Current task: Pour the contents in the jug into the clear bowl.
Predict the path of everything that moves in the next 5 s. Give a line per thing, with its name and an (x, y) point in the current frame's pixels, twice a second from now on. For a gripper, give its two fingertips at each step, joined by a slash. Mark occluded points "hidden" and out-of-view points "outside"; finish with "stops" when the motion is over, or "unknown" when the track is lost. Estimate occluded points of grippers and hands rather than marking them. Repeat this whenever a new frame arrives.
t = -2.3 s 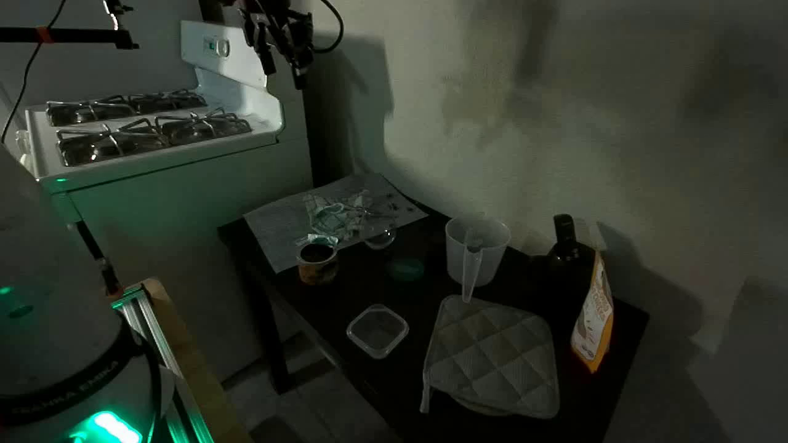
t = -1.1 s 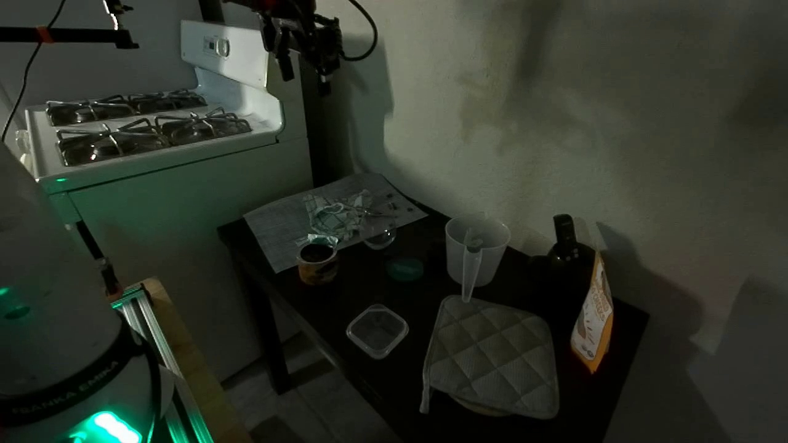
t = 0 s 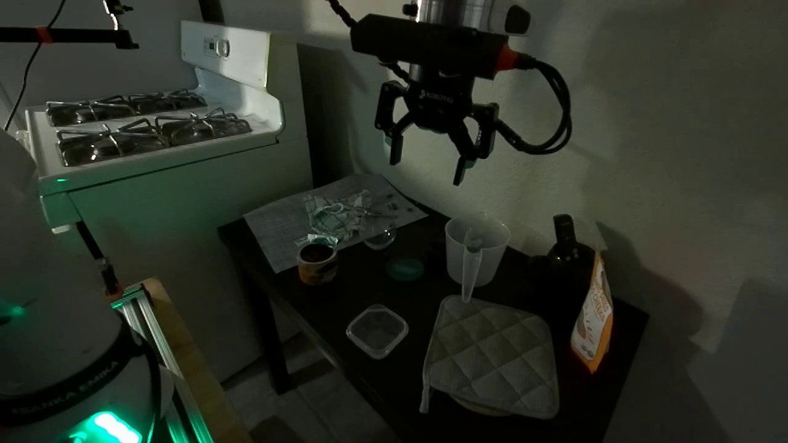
translucent plastic measuring jug: (475, 252) (475, 252) (475, 252) (475, 252) (473, 252) (462, 248) (451, 243) (437, 246) (419, 266) (407, 287) (418, 293)
gripper: (457, 184)/(399, 166) (469, 194)/(412, 180) (504, 244)/(452, 232) (505, 260)/(458, 251) (498, 261)/(455, 254) (487, 264)/(469, 261) (476, 244)/(471, 244) (448, 227)/(448, 227) (430, 242)/(430, 242) (420, 264)/(420, 264) (426, 276)/(426, 276)

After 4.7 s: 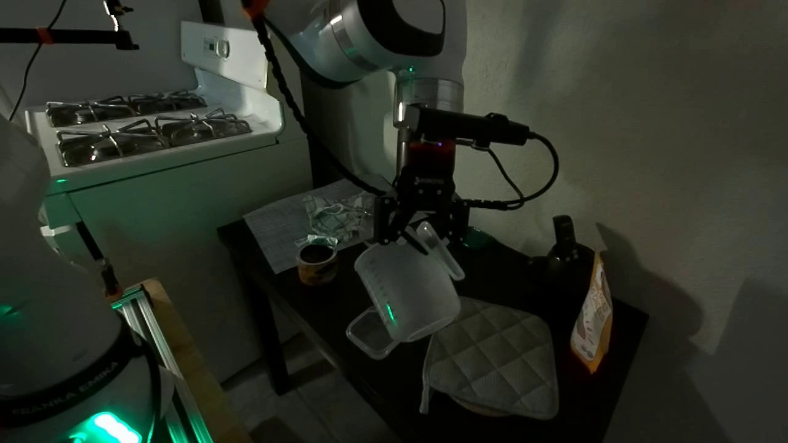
translucent plastic measuring jug: (409, 284) (427, 297) (458, 274) (469, 263) (479, 252) (486, 243) (480, 248) (474, 253) stops
gripper: (423, 268)/(423, 268) (436, 276)/(436, 276) (463, 256)/(463, 256) (483, 214)/(483, 214) (486, 222)/(486, 222) (489, 252)/(489, 252) (475, 285)/(458, 282) (495, 292)/(449, 287) (492, 267)/(444, 263) (492, 264)/(448, 260) (490, 265)/(454, 262)

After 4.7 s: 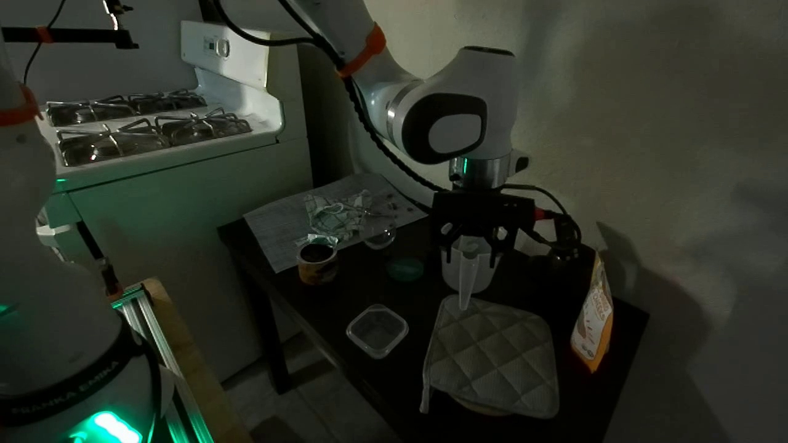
translucent plastic measuring jug: (470, 256) (470, 256) (472, 256) (470, 256) (462, 261) (444, 271) (376, 292) (396, 296) (416, 300) (413, 294) (404, 285)
gripper: (490, 265)/(451, 261) (484, 266)/(458, 263) (485, 261)/(455, 259) (477, 263)/(459, 261) (473, 253)/(454, 253) (470, 243)/(442, 244) (407, 254)/(380, 253) (420, 252)/(391, 252) (442, 230)/(411, 232) (428, 224)/(401, 228) (413, 218)/(387, 222)

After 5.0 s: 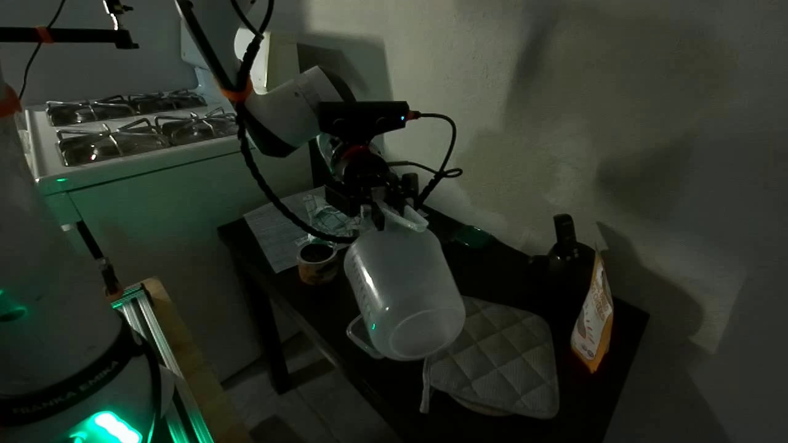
translucent plastic measuring jug: (404, 285) (408, 261) (401, 241) (396, 228) (394, 224) (392, 227) (391, 236) (390, 245) (410, 250) (442, 252) (469, 246)
small brown food pieces: hidden hidden hidden hidden (378, 316) (374, 333) hidden hidden hidden (374, 333) (374, 333)
gripper: (413, 218)/(387, 222) (414, 195)/(390, 199) (403, 172)/(380, 175) (399, 167)/(375, 169) (399, 164)/(375, 164) (413, 167)/(389, 168) (427, 152)/(394, 151) (418, 164)/(374, 157) (479, 142)/(438, 145) (479, 172)/(443, 176) (500, 228)/(473, 231)

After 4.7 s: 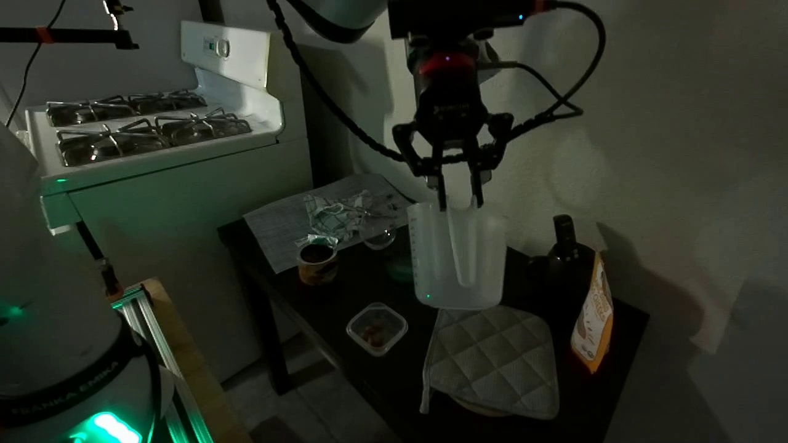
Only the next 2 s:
translucent plastic measuring jug: (457, 253) (479, 239) (501, 224) (494, 239) (486, 253)
gripper: (480, 205)/(450, 208) (514, 223)/(490, 226) (508, 220)/(489, 220) (495, 250)/(477, 248) (496, 251)/(471, 249)

